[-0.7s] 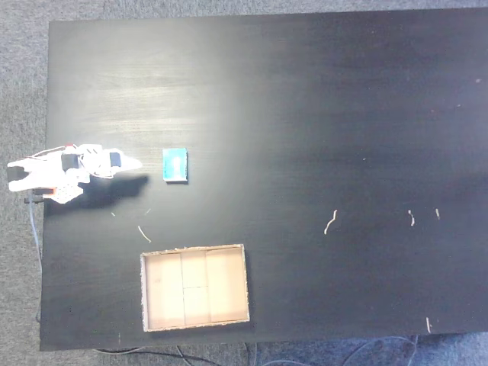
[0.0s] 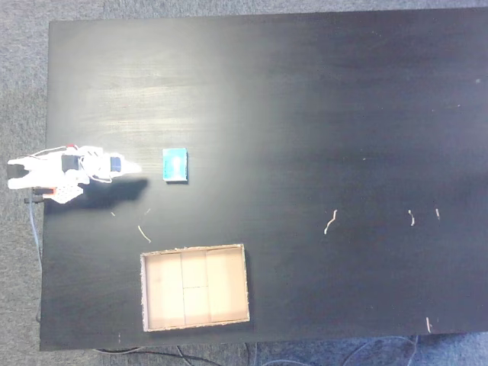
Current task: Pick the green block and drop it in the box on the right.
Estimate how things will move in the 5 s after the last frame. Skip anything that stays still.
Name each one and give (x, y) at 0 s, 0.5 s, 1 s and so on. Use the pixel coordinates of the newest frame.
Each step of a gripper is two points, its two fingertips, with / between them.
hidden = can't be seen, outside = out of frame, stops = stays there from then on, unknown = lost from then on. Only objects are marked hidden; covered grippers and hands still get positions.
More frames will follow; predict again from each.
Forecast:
teal green block: (175, 165) (175, 165) (175, 165) (171, 204) (167, 267) (180, 290) (187, 292) stops
gripper: (143, 169)/(143, 169) (150, 171)/(165, 172) (157, 173)/(184, 171) (163, 175)/(176, 174) (157, 285)/(165, 289) (164, 287)/(181, 296) (140, 169)/(140, 169) (144, 166)/(144, 166) stops

